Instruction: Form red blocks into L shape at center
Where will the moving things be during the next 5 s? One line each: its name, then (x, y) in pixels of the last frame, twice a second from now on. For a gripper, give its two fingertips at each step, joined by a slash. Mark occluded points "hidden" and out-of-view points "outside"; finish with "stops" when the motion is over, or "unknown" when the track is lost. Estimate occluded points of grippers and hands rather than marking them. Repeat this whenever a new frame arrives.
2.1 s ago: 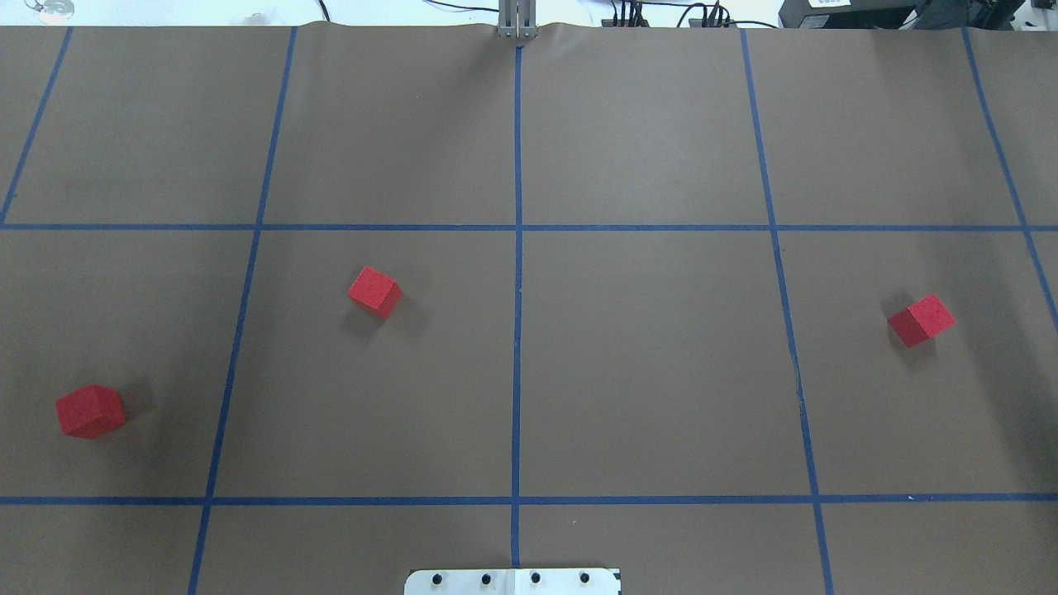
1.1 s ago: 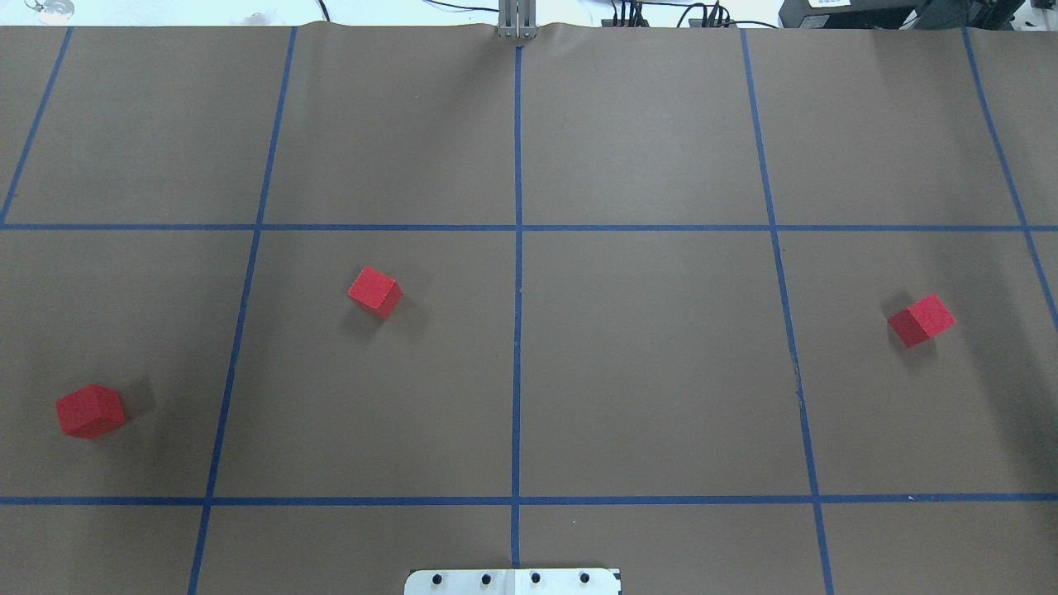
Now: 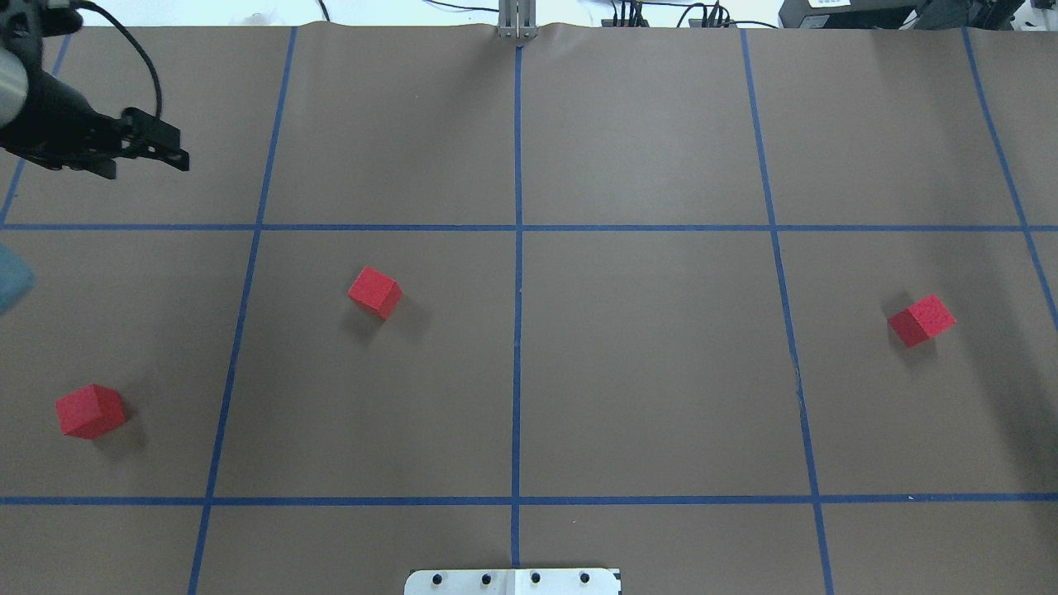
red cube: (375, 293) (375, 293) (375, 293) (375, 293) (375, 293) (375, 293) (377, 291) (396, 272) (457, 241) (498, 226) (508, 225)
robot's left gripper: (117, 170)/(185, 164) (267, 255)/(333, 257) (327, 261)/(384, 283) (353, 260)/(408, 282) (352, 264)/(405, 286) (353, 271)/(405, 293) (358, 279)/(404, 297) (373, 264)/(407, 276) (444, 228)/(481, 231) (485, 214)/(520, 213) (495, 216)/(529, 215)

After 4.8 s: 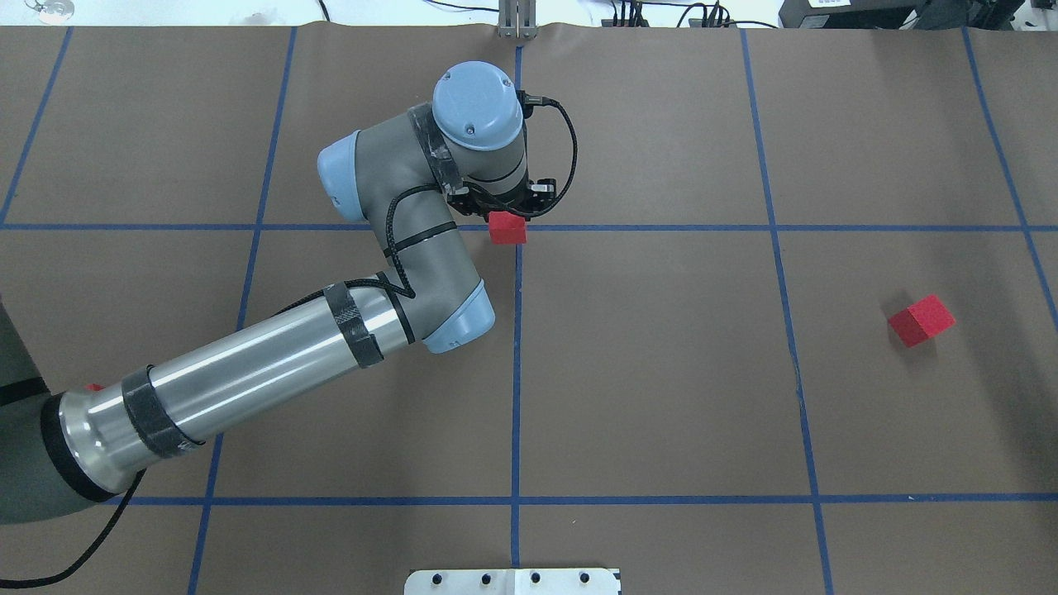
robot's left gripper: (490, 215)/(525, 214) (496, 217)/(530, 217) (494, 221)/(528, 221) (496, 225)/(530, 224) (498, 227)/(533, 226) (492, 217)/(550, 214) (479, 174)/(538, 167) (437, 141)/(497, 131) (310, 143)/(371, 133) (265, 147)/(326, 143) (260, 145)/(322, 141)
robot's right gripper: outside outside outside outside outside outside outside (967, 229)/(1025, 216) (935, 271)/(988, 252) (933, 308)/(979, 285) (915, 338)/(958, 312)

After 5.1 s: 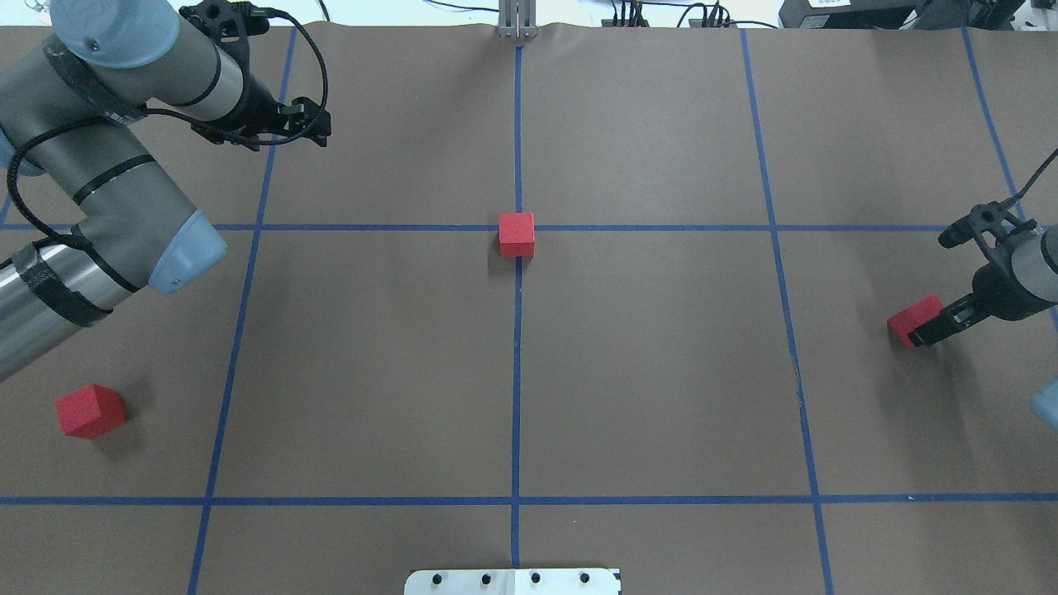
red cube: (921, 321) (920, 319) (895, 301) (798, 255) (656, 270) (549, 285) (512, 292) (518, 288) (520, 283) stops
robot's left gripper: (260, 144)/(322, 141) (258, 144)/(320, 140) (255, 148)/(316, 145) (241, 154)/(302, 150) (226, 167)/(287, 163) (220, 172)/(280, 167) (224, 169)/(283, 163) (233, 164)/(293, 156) stops
robot's right gripper: (914, 339)/(958, 314) (912, 343)/(950, 324) (901, 332)/(928, 319) (791, 275)/(822, 267) (628, 291)/(663, 286) (528, 303)/(565, 300) (492, 309)/(528, 309) (501, 304)/(536, 304) (504, 299)/(538, 298) stops

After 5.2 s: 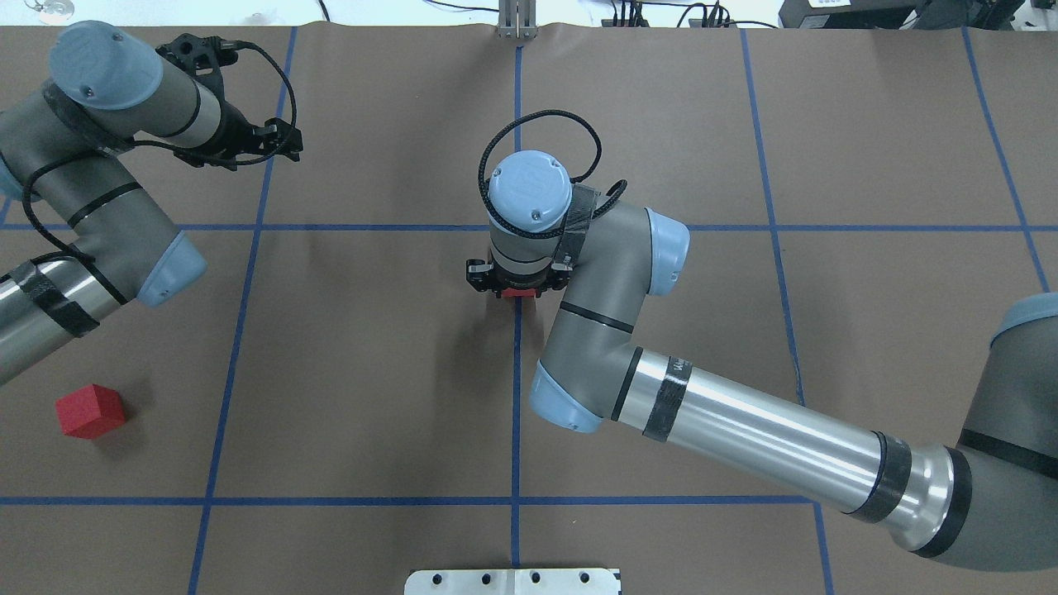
robot's left gripper: (238, 164)/(295, 156) (237, 165)/(294, 157) (237, 165)/(294, 157) (237, 164)/(294, 156) (238, 164)/(295, 156) (238, 164)/(295, 156) (238, 164)/(295, 156) (238, 164)/(295, 156) (222, 167)/(280, 159) (121, 234)/(186, 225) (1, 307)/(76, 291)
robot's right gripper: (502, 292)/(536, 291) (504, 287)/(538, 286) (501, 284)/(535, 283) (501, 282)/(535, 281) (504, 279)/(538, 278) (505, 276)/(539, 275) (504, 276)/(539, 274) (493, 273)/(549, 271) (482, 237)/(543, 239) (509, 191)/(573, 198) (569, 168)/(632, 174)

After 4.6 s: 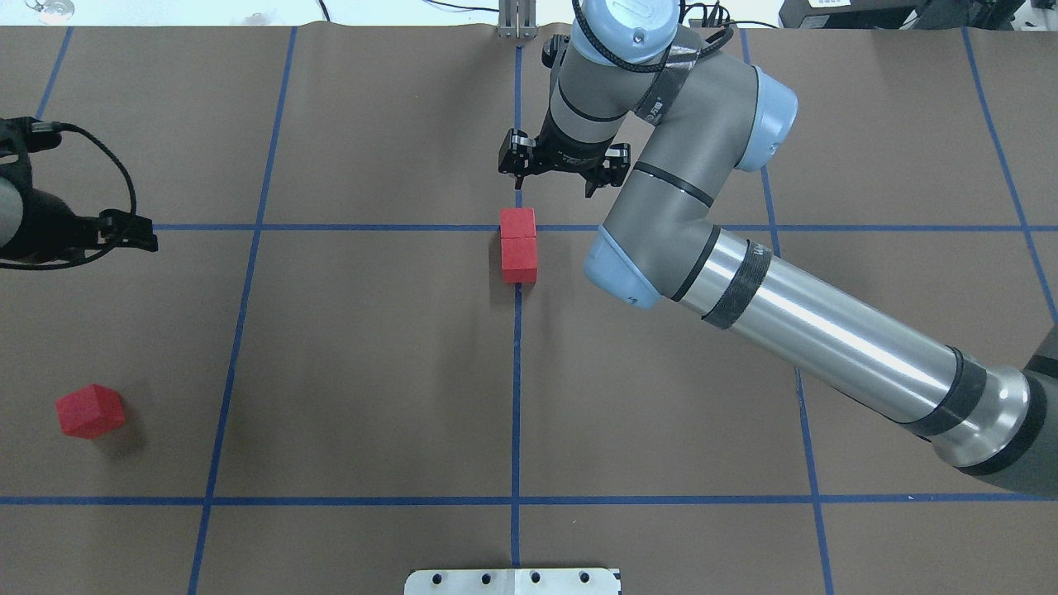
red cube: (91, 412) (91, 412) (91, 412) (91, 412) (91, 412) (91, 412) (96, 404) (110, 386) (138, 359) (247, 278) (348, 205)
robot's left gripper: (87, 255)/(155, 244) outside/(59, 299) (9, 366)/(77, 335) (29, 401)/(97, 372) (39, 412)/(107, 383) (50, 425)/(117, 397) (52, 425)/(116, 399) (74, 421)/(113, 404) (128, 364)/(166, 343) (249, 276)/(278, 249) (342, 219)/(357, 189)
robot's right gripper: (521, 184)/(585, 191) (594, 167)/(657, 170) (621, 168)/(684, 169) (621, 170)/(684, 171) (621, 170)/(684, 172) (624, 171)/(687, 173) (624, 173)/(687, 174) (622, 175)/(685, 176) (625, 174)/(688, 176) (633, 177)/(695, 178) (662, 173)/(724, 171)

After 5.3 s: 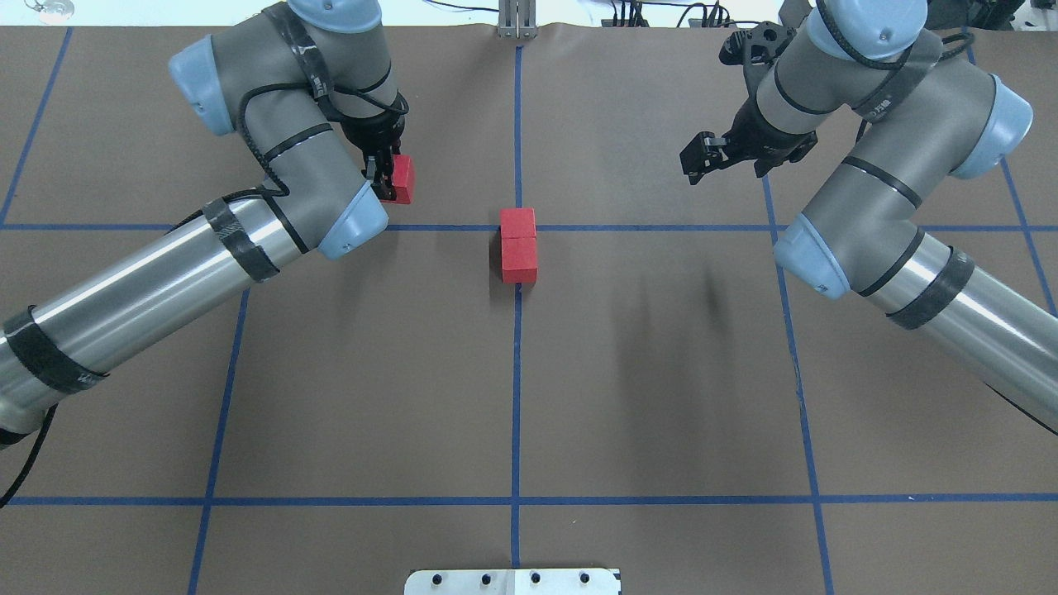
red cube: (392, 178) (429, 193) (453, 200) (472, 207) (478, 218) (483, 229) stops
robot's left gripper: (387, 198)/(394, 167) (429, 210)/(430, 181) (455, 219)/(455, 190) (472, 225)/(472, 195) (477, 235)/(477, 205) (481, 244)/(481, 215) (482, 245)/(482, 215) (483, 256)/(484, 205) (481, 253)/(482, 202) (460, 245)/(463, 194) (438, 248)/(453, 201)
robot's right gripper: (692, 179)/(753, 172) (708, 186)/(766, 177) stops

